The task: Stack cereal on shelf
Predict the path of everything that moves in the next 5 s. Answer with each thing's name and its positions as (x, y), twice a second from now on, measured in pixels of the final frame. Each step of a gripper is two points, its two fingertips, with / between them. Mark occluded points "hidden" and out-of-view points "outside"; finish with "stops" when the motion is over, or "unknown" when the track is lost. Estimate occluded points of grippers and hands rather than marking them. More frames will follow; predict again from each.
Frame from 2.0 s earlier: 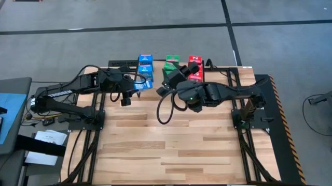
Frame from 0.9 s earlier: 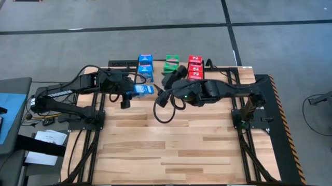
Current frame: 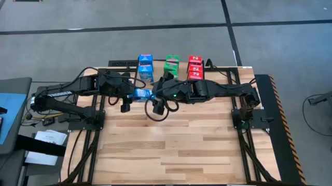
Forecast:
blue cereal box: (143, 95) (144, 96) (146, 94) (147, 93) (148, 92) (148, 93) (148, 92) (148, 89) (146, 86) (141, 84) (137, 82)
robot's left gripper: (140, 91)/(141, 98) (143, 92)/(143, 99) (145, 90)/(145, 97) (147, 88)/(147, 96) (147, 88)/(147, 96) (147, 88)/(147, 96) (147, 84)/(148, 94) (140, 77)/(142, 89) (124, 72)/(129, 83) (120, 74)/(125, 85) (119, 76)/(124, 86)
robot's right gripper: (147, 96)/(152, 83) (146, 98)/(149, 85) (146, 98)/(148, 85) (147, 98)/(150, 85) (148, 96)/(151, 86) (149, 97)/(150, 89) (149, 97)/(151, 88) (149, 93)/(152, 85) (144, 85)/(147, 78) (137, 81)/(140, 74) (136, 83)/(140, 76)

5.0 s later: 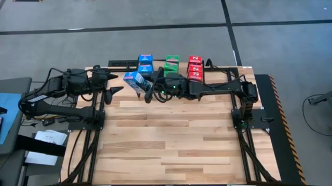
blue cereal box: (137, 82) (141, 86) (143, 86) (142, 87) (139, 91) (140, 92) (139, 95) (138, 97) (137, 100) stops
robot's left gripper: (119, 76)/(124, 86) (123, 82)/(126, 92) (131, 90)/(134, 99) (137, 94)/(139, 103) (138, 98)/(139, 107) (133, 95)/(134, 105) (127, 88)/(128, 100) (134, 93)/(134, 105) (133, 93)/(134, 104) (133, 95)/(133, 101) (133, 96)/(133, 101)
robot's right gripper: (136, 83)/(140, 76) (142, 87)/(146, 81) (143, 88)/(148, 81) (142, 89)/(145, 82) (140, 93)/(143, 86) (139, 93)/(143, 85) (138, 100)/(141, 92) (138, 102)/(140, 94) stops

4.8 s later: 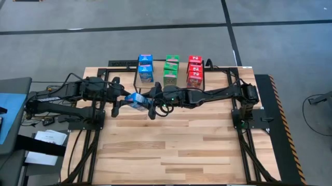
blue cereal box: (137, 102) (137, 102) (140, 95) (142, 88) (145, 81) stops
robot's left gripper: (133, 95)/(134, 101) (133, 96)/(133, 101) (130, 89)/(131, 95) (135, 81)/(136, 87) (140, 79)/(140, 84) (141, 76)/(141, 82) (141, 75)/(142, 81) (141, 75)/(142, 81) (140, 72)/(141, 80) stops
robot's right gripper: (138, 102)/(140, 95) (138, 104)/(141, 95) (138, 101)/(141, 90) (137, 94)/(139, 79) (149, 83)/(153, 68) (152, 80)/(157, 66) stops

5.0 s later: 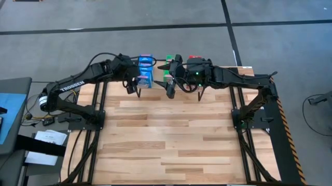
robot's left gripper: (138, 71)/(140, 79) (135, 69)/(138, 78) (133, 75)/(136, 83) (138, 85)/(141, 93) (145, 85)/(147, 93) (147, 88)/(149, 95) (150, 88)/(153, 95) (149, 87)/(152, 94) (147, 86)/(150, 93) (144, 82)/(148, 89) (131, 75)/(136, 83)

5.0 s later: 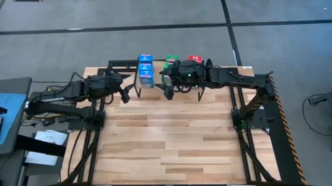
robot's left gripper: (131, 75)/(136, 83) (124, 74)/(129, 83) (122, 78)/(126, 86) (122, 79)/(126, 87) (121, 79)/(126, 87) (121, 79)/(126, 87) (121, 79)/(126, 87) (121, 79)/(126, 87) (121, 79)/(126, 87) (119, 79)/(123, 88) (115, 82)/(119, 90)
robot's right gripper: (155, 84)/(160, 73) (145, 88)/(150, 77) (147, 88)/(154, 77) (150, 89)/(159, 80) (144, 95)/(153, 86) (146, 91)/(155, 82) (145, 85)/(155, 77) (144, 86)/(153, 78) (144, 86)/(153, 77) (148, 79)/(157, 68) (156, 76)/(163, 64)

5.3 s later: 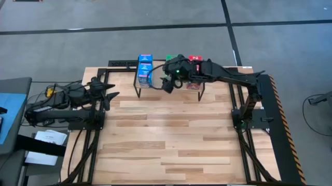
robot's left gripper: (116, 85)/(120, 92) (112, 84)/(116, 90) (112, 84)/(116, 90) (113, 85)/(117, 92) (116, 88)/(118, 96) (126, 93)/(127, 101) (129, 98)/(130, 107) (126, 97)/(128, 105) stops
robot's right gripper: (160, 78)/(166, 66) (184, 77)/(190, 67) (197, 87)/(201, 79) (200, 101)/(200, 93) (198, 106)/(198, 102) (194, 106)/(194, 104) (192, 102)/(192, 100) (200, 98)/(200, 95) (205, 99)/(205, 97) stops

